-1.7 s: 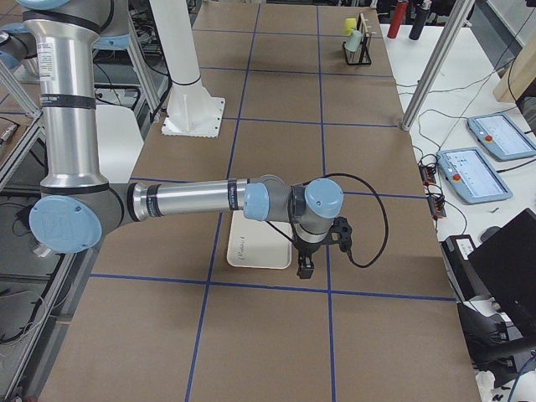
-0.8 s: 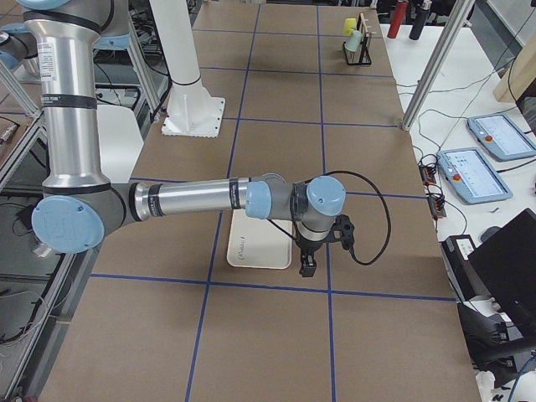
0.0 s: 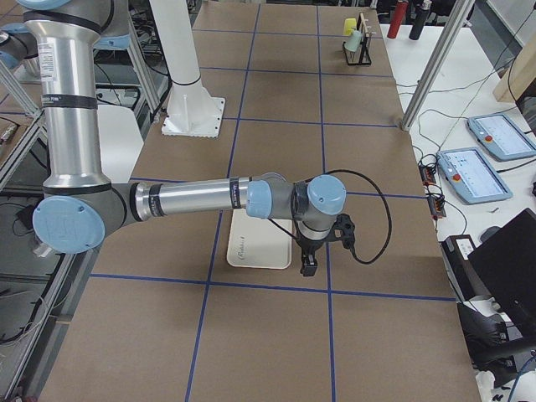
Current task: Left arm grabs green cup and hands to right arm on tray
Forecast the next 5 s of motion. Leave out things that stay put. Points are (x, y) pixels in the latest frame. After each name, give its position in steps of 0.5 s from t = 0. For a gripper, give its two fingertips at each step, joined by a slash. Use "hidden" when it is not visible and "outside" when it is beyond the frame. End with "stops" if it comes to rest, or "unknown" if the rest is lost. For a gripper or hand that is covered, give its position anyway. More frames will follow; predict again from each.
robot's left gripper: outside (331, 5)/(330, 13) (341, 16)/(342, 25) (344, 24)/(347, 32) (346, 30)/(349, 40) (346, 35)/(350, 44) (347, 37)/(350, 47) (348, 39)/(352, 48) (349, 38)/(352, 48) stops

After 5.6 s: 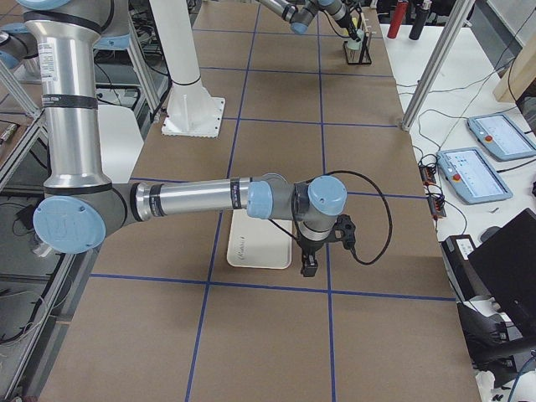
light green cup: (355, 39) (357, 29) (360, 18) (362, 9) (361, 14) (360, 20) (355, 31) (349, 44) (341, 55) (326, 57) (322, 54)
robot's left gripper: (354, 36)/(356, 43) (356, 32)/(358, 39) (357, 21)/(359, 28) (360, 4)/(363, 10) (359, 5)/(364, 8) (356, 16)/(362, 19) (351, 36)/(357, 37) (343, 54)/(352, 51) (336, 58)/(346, 49) (320, 61)/(332, 54) (311, 59)/(325, 52)
robot's right gripper: (300, 243)/(304, 271) (300, 243)/(304, 271) (300, 242)/(304, 271) (305, 232)/(311, 260) (321, 222)/(330, 248) (348, 186)/(355, 209) (357, 144)/(360, 166) (349, 113)/(346, 136) (336, 87)/(331, 111) (319, 74)/(316, 98) (306, 68)/(306, 92)

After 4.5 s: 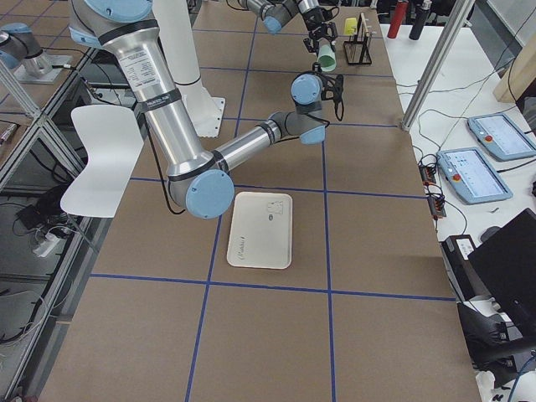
light green cup: (327, 57) (323, 55) (319, 52) (314, 53) (309, 55) (305, 56) (302, 57) stops
robot's left gripper: (320, 61)/(333, 54) (312, 59)/(326, 52) (309, 56)/(323, 50) (306, 57)/(320, 50) (300, 60)/(315, 55) (296, 62)/(311, 57) (294, 63)/(309, 58) stops
robot's right gripper: (320, 74)/(317, 98) (307, 68)/(306, 92) (302, 67)/(304, 90) (302, 64)/(304, 85) (303, 63)/(305, 85) (303, 64)/(305, 85) (304, 63)/(305, 84) (304, 63)/(305, 81) stops

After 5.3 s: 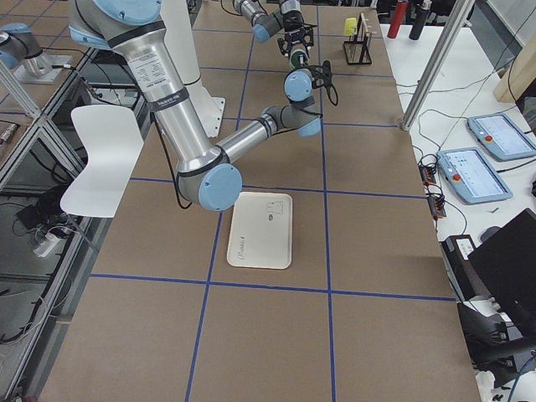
robot's left gripper: (290, 64)/(306, 59) (291, 64)/(306, 60) (291, 65)/(306, 60) (291, 65)/(306, 60) (287, 65)/(308, 58) (287, 66)/(308, 59) (288, 66)/(309, 59) (291, 69)/(308, 60) (303, 70)/(313, 62) (316, 65)/(324, 63) (321, 59)/(329, 58)
robot's right gripper: (304, 65)/(305, 77) (304, 67)/(305, 75) (303, 68)/(304, 74) (303, 70)/(304, 73) (303, 71)/(304, 73) (309, 76)/(309, 77) (319, 93)/(319, 94) (337, 118)/(337, 119) (345, 143)/(345, 145) (340, 170)/(340, 171) (313, 194)/(314, 195)

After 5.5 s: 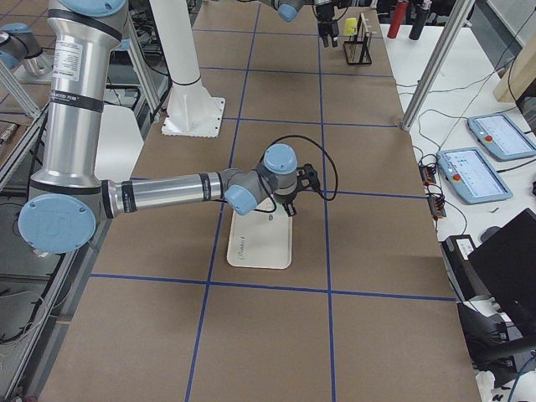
robot's left gripper: (324, 50)/(332, 50) (323, 38)/(329, 39) (321, 33)/(326, 35) (320, 33)/(326, 35) (320, 33)/(326, 35) (322, 21)/(325, 26) (318, 7)/(317, 14) outside/(300, 3) outside/(291, 2) stops
robot's right gripper: (287, 207)/(288, 208) (275, 217)/(275, 218) (271, 223)/(271, 224) (267, 220)/(271, 231) (267, 210)/(275, 232) (288, 211)/(299, 234) (299, 210)/(312, 235) (294, 217)/(305, 243) (291, 228)/(301, 255) (288, 239)/(296, 267) (283, 252)/(289, 282)

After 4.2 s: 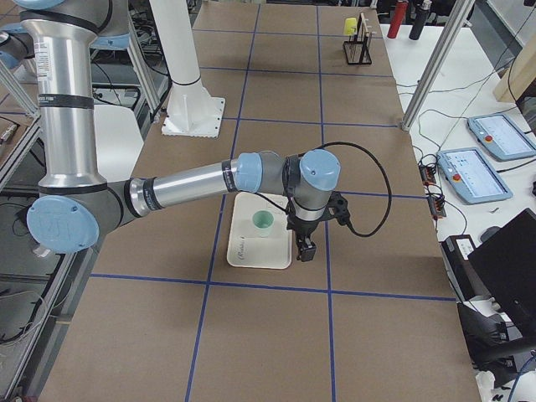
robot's left gripper: outside/(289, 3) outside/(288, 2) outside/(288, 1) outside/(288, 1) outside/(288, 1) outside outside outside outside stops
robot's right gripper: (290, 231)/(299, 259) (287, 245)/(294, 274) (287, 254)/(292, 284) (293, 256)/(297, 286) stops

